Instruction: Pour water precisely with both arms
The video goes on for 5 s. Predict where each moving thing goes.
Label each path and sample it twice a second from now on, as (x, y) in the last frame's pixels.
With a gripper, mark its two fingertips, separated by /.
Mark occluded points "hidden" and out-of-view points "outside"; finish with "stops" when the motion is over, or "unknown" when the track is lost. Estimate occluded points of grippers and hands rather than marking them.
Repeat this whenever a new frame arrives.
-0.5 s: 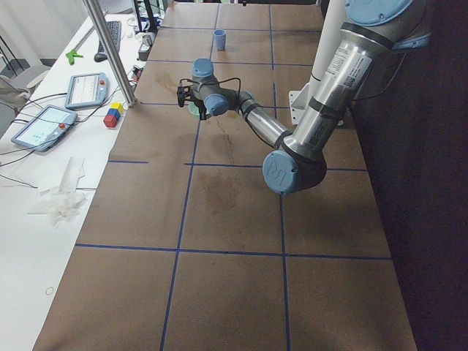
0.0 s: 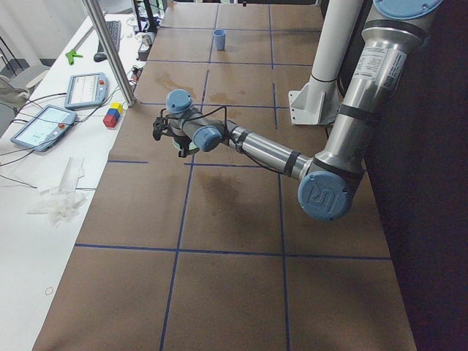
light green bowl: (186, 145) hidden hidden hidden hidden (208, 182) hidden hidden hidden hidden hidden
robot's left gripper: (187, 155)/(187, 155) (189, 193)/(189, 192) (194, 202)/(194, 202) (203, 199)/(203, 199) (204, 202)/(205, 194) (205, 205)/(207, 184) (191, 211)/(196, 190) (182, 223)/(190, 201) (191, 244)/(200, 219) (204, 256)/(212, 230) (207, 256)/(214, 229)

